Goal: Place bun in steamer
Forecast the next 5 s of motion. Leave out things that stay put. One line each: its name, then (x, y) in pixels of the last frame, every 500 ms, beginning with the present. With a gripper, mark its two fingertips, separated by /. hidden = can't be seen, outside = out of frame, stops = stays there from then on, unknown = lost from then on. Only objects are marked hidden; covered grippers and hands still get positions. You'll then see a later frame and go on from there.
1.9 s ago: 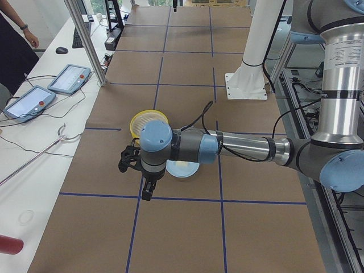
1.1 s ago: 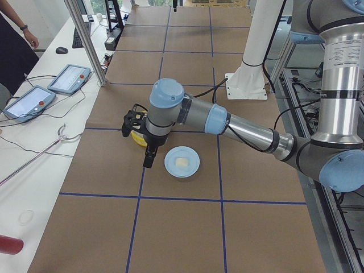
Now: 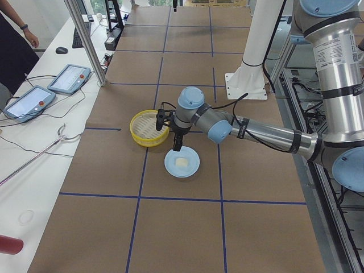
pale cream bun: (182, 162) (182, 162) (182, 162) (182, 162) (182, 162) (182, 162) (182, 161) (176, 146) (170, 130) (165, 120) (159, 121)
left gripper: (176, 151)/(177, 146) (177, 159)/(178, 154) (173, 165)/(173, 159) (174, 168)/(175, 163) (177, 168)/(177, 162) (179, 167)/(179, 161) (181, 165)/(181, 160) (176, 148)/(176, 144) (171, 132)/(171, 128) (165, 122)/(165, 118) (159, 123)/(159, 119)

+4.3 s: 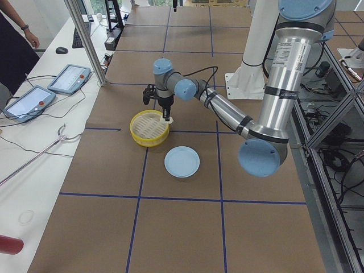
pale cream bun: (167, 120) (161, 121) (154, 122) (150, 123) stops
left gripper: (167, 121)/(167, 117) (161, 123)/(161, 118) (155, 124)/(155, 120) (150, 126)/(150, 121) (150, 127)/(149, 122) (149, 128)/(147, 124) (148, 127)/(146, 123) (147, 125)/(145, 120) (146, 122)/(143, 118) (138, 125)/(136, 121) (127, 132)/(124, 127)

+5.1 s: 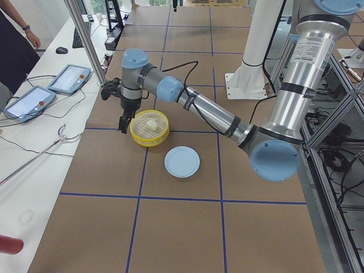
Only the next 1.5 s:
left gripper: (123, 134)/(121, 129) (136, 161)/(135, 156) (149, 189)/(149, 183) (158, 208)/(159, 202)

